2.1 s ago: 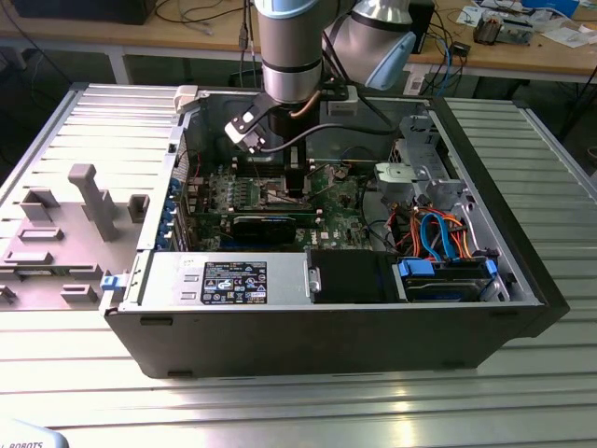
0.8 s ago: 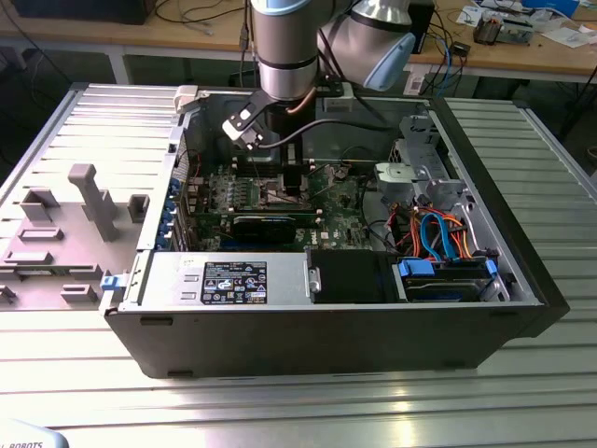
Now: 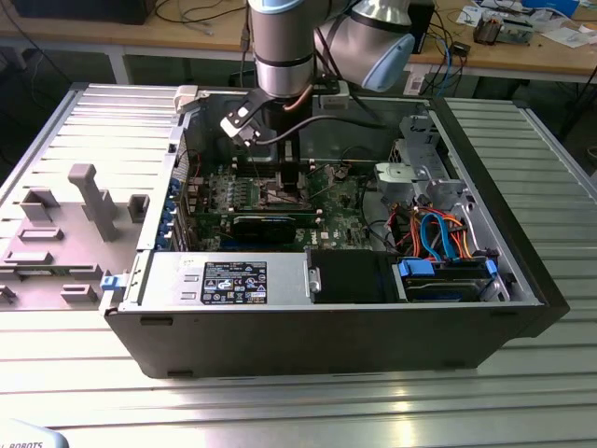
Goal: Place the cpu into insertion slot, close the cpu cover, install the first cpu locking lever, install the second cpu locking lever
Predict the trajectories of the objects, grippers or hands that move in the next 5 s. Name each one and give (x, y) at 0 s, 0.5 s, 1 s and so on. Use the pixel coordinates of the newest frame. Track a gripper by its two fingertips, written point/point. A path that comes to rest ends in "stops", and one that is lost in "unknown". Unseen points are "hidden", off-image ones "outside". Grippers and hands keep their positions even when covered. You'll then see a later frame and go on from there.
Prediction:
silver square CPU: (290, 186) (287, 186) (285, 187) (283, 189) stops
gripper: (291, 191)/(290, 174) (289, 192)/(288, 175) (287, 194)/(286, 178) (284, 196)/(284, 180) (283, 198)/(282, 182) (282, 201)/(282, 184) (282, 202)/(282, 185) (282, 204)/(282, 185) (282, 198)/(282, 182) (282, 194)/(282, 187) (282, 193)/(282, 193)

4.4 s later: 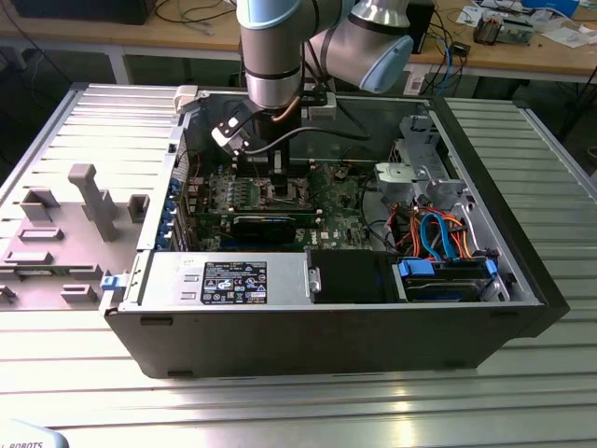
gripper: (282, 195)/(282, 187) (282, 193)/(282, 192) (282, 194)/(282, 194) (282, 192)/(282, 192) (283, 187)/(283, 187) (280, 187)/(280, 187) (278, 186)/(278, 186) (279, 184)/(279, 183) (279, 180)/(279, 179) (279, 176)/(279, 176) (279, 174)/(279, 174)

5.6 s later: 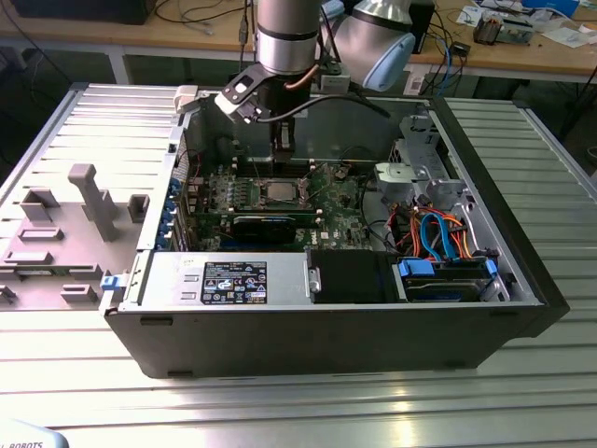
gripper: (280, 171)/(280, 171) (280, 168)/(280, 168) (280, 163)/(280, 163) (280, 159)/(280, 158) (280, 155)/(280, 155) (280, 155)/(280, 155) (283, 156)/(283, 155) (294, 158)/(294, 157) (308, 161)/(308, 161) (321, 165)/(321, 165) (332, 168)/(332, 167)

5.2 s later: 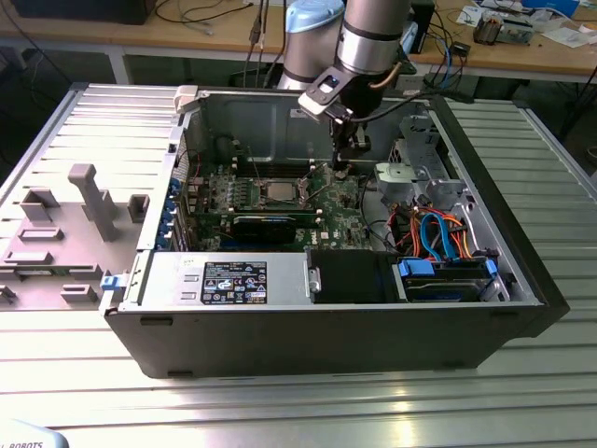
metal CPU socket cover: (317, 181) (317, 181) (314, 182) (305, 184) (296, 187) (287, 189) (282, 191) stops
gripper: (336, 169)/(336, 168) (345, 172)/(345, 172) (343, 176)/(343, 175) (330, 175)/(330, 175) (319, 175)/(318, 175) (303, 175)/(303, 175) (284, 178)/(284, 178) (274, 183)/(274, 183) (274, 189)/(274, 188) (274, 193)/(274, 193) (273, 195)/(273, 194)

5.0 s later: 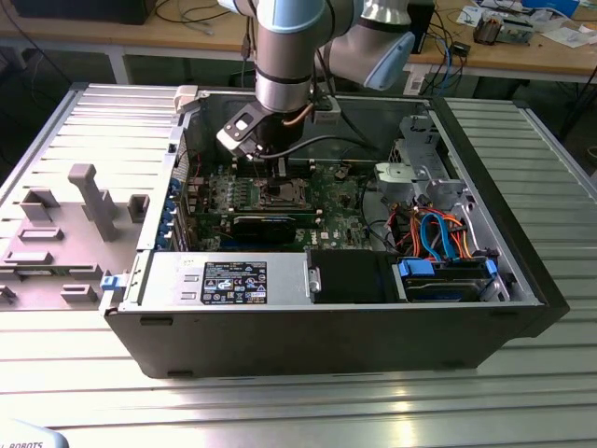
gripper: (273, 195)/(273, 194) (278, 192)/(278, 192) (278, 180)/(278, 180) (279, 173)/(279, 173) stops

